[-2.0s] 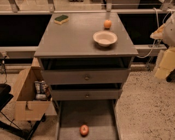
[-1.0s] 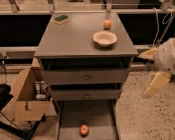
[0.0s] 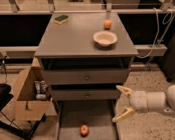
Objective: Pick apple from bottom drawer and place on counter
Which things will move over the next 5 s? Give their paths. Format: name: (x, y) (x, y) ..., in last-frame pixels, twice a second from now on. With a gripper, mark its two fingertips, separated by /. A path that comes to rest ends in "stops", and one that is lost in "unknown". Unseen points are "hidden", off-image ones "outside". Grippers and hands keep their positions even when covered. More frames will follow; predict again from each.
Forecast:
white gripper with yellow fingers: (116, 87)/(113, 120) (114, 89)/(110, 122) (110, 89)/(106, 120) (95, 88)/(90, 117) (87, 93)/(83, 119) (84, 99)/(81, 122) (87, 102)/(84, 124) (94, 103)/(90, 126) (99, 106)/(97, 128) (103, 108)/(103, 129) (104, 107)/(104, 128)

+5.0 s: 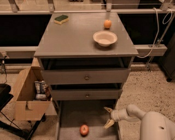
red apple: (84, 130) (84, 130) (84, 130) (84, 130) (84, 130) (82, 131) (81, 131) (82, 132) (89, 125) (97, 116) (103, 112)
white gripper with yellow fingers: (104, 107)/(104, 128) (100, 110)/(101, 131) (95, 114)/(97, 134) (89, 118)/(91, 139) (83, 122)/(86, 139) (79, 125)/(81, 138) (78, 126)/(80, 137) (79, 126)/(80, 137) (86, 119)/(86, 130) (95, 110)/(93, 121) (100, 105)/(98, 117)

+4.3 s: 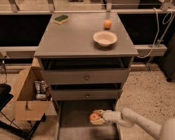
red apple: (95, 118) (101, 114) (106, 109) (111, 101) (104, 85) (91, 71) (73, 61) (64, 56) (61, 55) (63, 51) (68, 40)
white gripper with yellow fingers: (93, 112)/(91, 122) (98, 107)/(96, 118) (104, 102)/(102, 114) (108, 93)/(106, 106) (101, 77)/(98, 90) (88, 62)/(84, 75) (73, 52)/(65, 63) (65, 48)/(56, 57) (62, 47)/(52, 55) (63, 44)/(54, 52) (69, 33)/(59, 40)

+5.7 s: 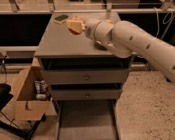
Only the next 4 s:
red apple: (76, 26) (67, 31) (58, 36) (53, 39) stops
white gripper with yellow fingers: (77, 19)/(66, 24) (68, 24)/(58, 29) (60, 30)/(50, 35) (54, 33)/(44, 39) (55, 34)/(44, 40) (55, 34)/(44, 40) (64, 33)/(39, 42) (64, 23)/(41, 32) (65, 14)/(43, 23)

